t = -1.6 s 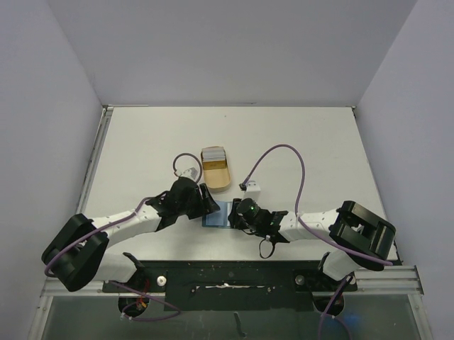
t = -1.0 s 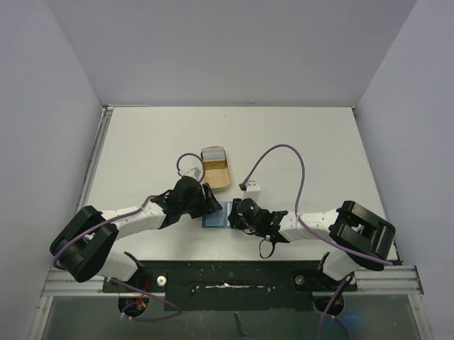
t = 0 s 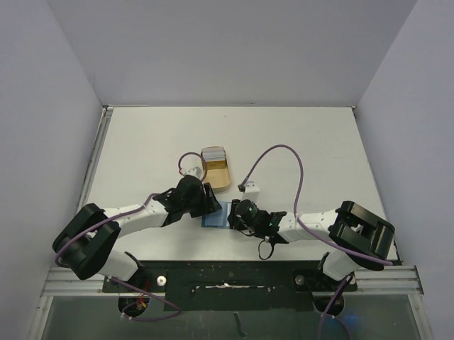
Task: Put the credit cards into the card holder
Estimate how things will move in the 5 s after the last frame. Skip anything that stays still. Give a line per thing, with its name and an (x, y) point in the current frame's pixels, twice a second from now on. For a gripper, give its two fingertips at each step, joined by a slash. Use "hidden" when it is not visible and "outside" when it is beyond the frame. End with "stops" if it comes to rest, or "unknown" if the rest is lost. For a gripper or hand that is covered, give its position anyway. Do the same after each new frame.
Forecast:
robot's left gripper: (211, 210)/(221, 208) (215, 211)/(224, 208) (220, 210)/(228, 206) (223, 207)/(231, 203) (226, 207)/(233, 203) (236, 206)/(243, 203) (241, 204)/(248, 200) (233, 200)/(241, 197) (205, 165)/(219, 162) (199, 145)/(213, 152) (204, 148)/(215, 159)
robot's right gripper: (228, 218)/(233, 218) (228, 219)/(233, 218) (228, 219)/(232, 218) (228, 219)/(233, 219) (235, 221)/(243, 221) (243, 217)/(251, 217) (234, 217)/(242, 216) (230, 219)/(238, 218) stops

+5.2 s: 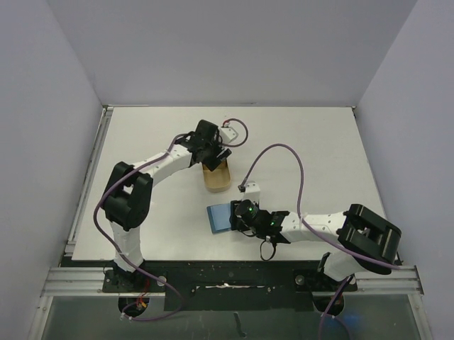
gold credit card: (215, 164) hidden hidden hidden hidden hidden hidden (215, 157) (217, 174) (220, 194) (222, 213)
robot's left gripper: (205, 150)/(215, 162) (204, 149)/(213, 161) (210, 154)/(215, 161) (211, 155)/(214, 160) (213, 157)/(213, 158) (214, 159)/(214, 160) (214, 158)/(214, 158) (217, 155)/(217, 155) (218, 186)/(218, 186) (222, 208)/(222, 208) (220, 213)/(220, 213)
robot's right gripper: (231, 219)/(240, 218) (232, 218)/(241, 217) (232, 218)/(242, 217) (233, 218)/(242, 217) (233, 218)/(242, 217) (232, 217)/(242, 216) (233, 218)/(242, 217) (239, 215)/(248, 214) (243, 212)/(252, 211) (244, 208)/(251, 207) (243, 219)/(246, 219)

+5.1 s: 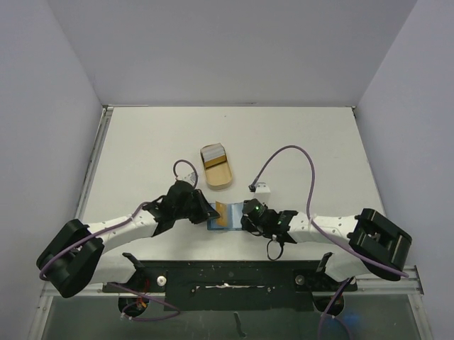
gold credit card: (221, 215) (224, 216) (225, 217) (227, 215) (228, 214) (229, 215) (230, 215) (231, 215) (232, 216) (235, 217) (238, 218)
robot's left gripper: (219, 215)/(219, 215) (222, 217)/(222, 217) (223, 218)/(223, 218) (224, 217)/(224, 217) (226, 214)/(226, 214) (225, 216)/(225, 216) (228, 216)/(228, 216) (229, 216)/(229, 216) (229, 217)/(229, 217) (232, 220)/(232, 220) (235, 220)/(235, 220)
robot's right gripper: (242, 221)/(245, 221) (242, 222)/(248, 222) (243, 217)/(248, 217) (246, 216)/(247, 216) (248, 220)/(250, 220) (248, 220)/(250, 220) (247, 220)/(249, 220) (248, 221)/(253, 221) (249, 213)/(253, 213) (252, 217)/(254, 217) (252, 217)/(255, 217)

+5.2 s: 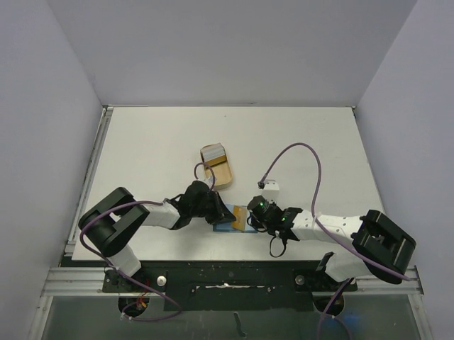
gold credit card: (238, 217) (237, 216) (238, 217) (238, 217) (242, 217) (243, 218) (246, 218) stops
robot's left gripper: (236, 219)/(236, 219) (234, 217)/(234, 217) (232, 217)/(236, 216) (232, 214)/(236, 213) (238, 215)/(241, 214) (241, 213)/(244, 213) (238, 209)/(242, 208) (211, 183)/(217, 182) (199, 153)/(209, 156) (202, 149)/(211, 155) (208, 151)/(217, 157)
robot's right gripper: (252, 217)/(255, 217) (252, 218)/(254, 218) (251, 219)/(254, 219) (251, 219)/(253, 219) (250, 218)/(253, 219) (250, 218)/(253, 218) (250, 215)/(257, 216) (244, 211)/(252, 212) (244, 210)/(253, 210) (247, 208)/(256, 208) (249, 208)/(258, 209)

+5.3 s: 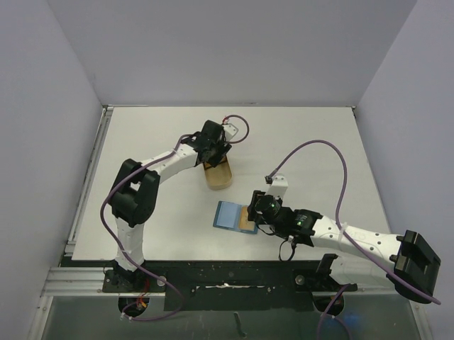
gold credit card with black stripe: (215, 161) (215, 161) hidden hidden hidden (220, 162) (223, 170) (228, 184) (232, 196) stops
robot's left gripper: (207, 151)/(215, 158) (207, 151)/(214, 159) (209, 153)/(214, 157) (210, 153)/(211, 155) (215, 156)/(215, 156) (220, 155)/(220, 155) (220, 179)/(220, 179) (227, 197)/(227, 197) stops
robot's right gripper: (249, 208)/(258, 209) (250, 208)/(259, 209) (250, 208)/(259, 209) (250, 208)/(260, 208) (249, 208)/(260, 208) (247, 204)/(258, 204) (243, 196)/(253, 196) (234, 188)/(241, 188) (238, 186)/(243, 187) (241, 188)/(243, 189) (241, 188)/(241, 188)

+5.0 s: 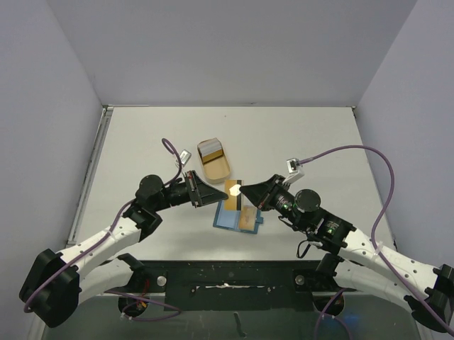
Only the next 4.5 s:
gold credit card with black stripe: (233, 195) (236, 200) (244, 210) (244, 214) (245, 215) (245, 217) (244, 217) stops
robot's left gripper: (228, 195)/(228, 195) (220, 198)/(225, 197) (211, 209)/(216, 208) (216, 216)/(217, 216) (218, 223)/(218, 223) (219, 225)/(220, 225) stops
robot's right gripper: (241, 188)/(241, 188) (243, 191)/(243, 191) (248, 201)/(248, 201) (248, 206)/(248, 206) (249, 211)/(249, 211) (248, 211)/(248, 211) stops

